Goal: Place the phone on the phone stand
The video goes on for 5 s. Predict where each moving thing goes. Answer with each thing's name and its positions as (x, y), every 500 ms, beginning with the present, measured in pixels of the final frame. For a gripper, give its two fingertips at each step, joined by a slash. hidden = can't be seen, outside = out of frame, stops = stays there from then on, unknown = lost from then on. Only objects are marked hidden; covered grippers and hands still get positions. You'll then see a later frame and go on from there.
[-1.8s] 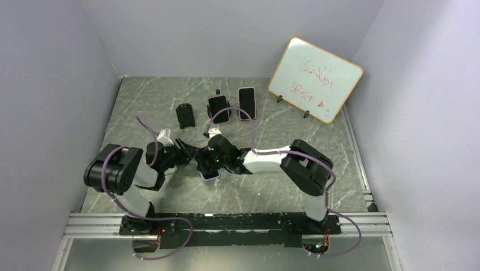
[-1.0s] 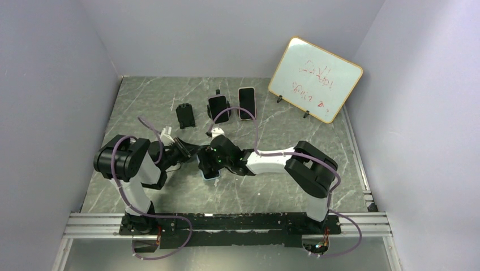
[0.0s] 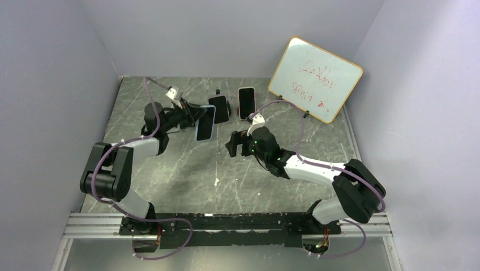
phone in light blue case: (205, 123) (199, 116) (192, 110) (186, 104) (187, 106) (186, 108) stops
robot's left gripper: (204, 107)/(205, 108) (182, 85)/(183, 86) (181, 90)/(182, 91) (185, 91)/(185, 91) (186, 92)/(186, 93) (184, 94)/(184, 94) (174, 98)/(177, 101) (174, 94)/(177, 98) (180, 96)/(181, 98) stops
robot's right gripper: (227, 144)/(245, 139) (226, 145)/(244, 140) (225, 147)/(243, 142) (222, 148)/(239, 142) (218, 148)/(236, 142) (216, 150)/(233, 144) stops

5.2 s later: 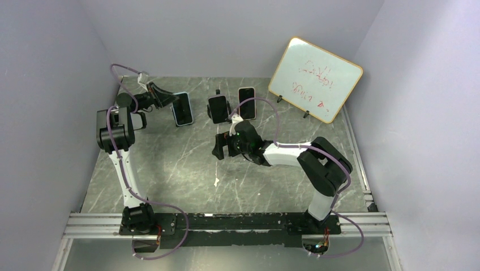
robot's left gripper: (178, 96)/(178, 97) (176, 94)/(177, 95) (175, 91)/(176, 91) (176, 94)/(176, 94) (177, 95)/(177, 96) (177, 95)/(177, 96) (177, 96)/(177, 96) (177, 96)/(177, 97) (175, 100)/(177, 105) (169, 108)/(173, 112) (151, 108)/(160, 111)

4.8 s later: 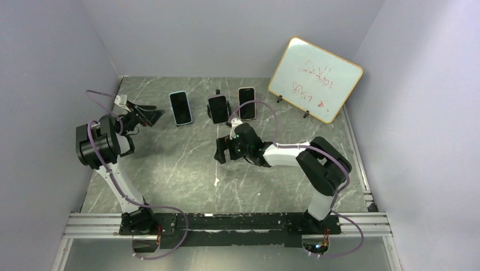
black phone: (218, 109) (218, 109) (218, 109) (218, 109) (217, 109) (215, 109) (215, 108) (214, 108) (213, 107) (211, 105) (209, 104)
robot's left gripper: (156, 107)/(163, 111) (138, 103)/(153, 106) (137, 105)/(156, 105) (147, 108)/(165, 109) stops
robot's right gripper: (215, 157)/(231, 150) (226, 144)/(244, 139) (217, 137)/(232, 131) (210, 126)/(229, 120) (215, 122)/(234, 117) (212, 120)/(231, 116) (211, 120)/(230, 116) (206, 112)/(225, 107) (207, 113)/(224, 109) (205, 112)/(221, 108) (202, 112)/(218, 107)

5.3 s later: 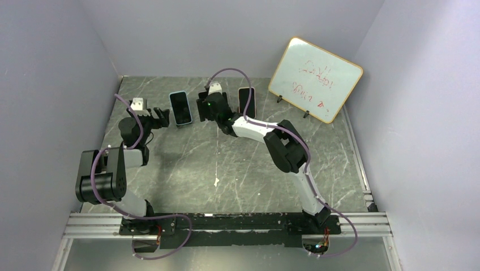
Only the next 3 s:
robot's left gripper: (151, 108)/(168, 109) (151, 108)/(168, 109) (151, 109)/(168, 109) (154, 107)/(171, 109) (155, 101)/(173, 105) stops
robot's right gripper: (201, 112)/(217, 107) (200, 111)/(219, 106) (202, 113)/(220, 107) (225, 115)/(244, 110) (245, 117)/(266, 115) (264, 110)/(285, 113) (265, 109)/(285, 112)

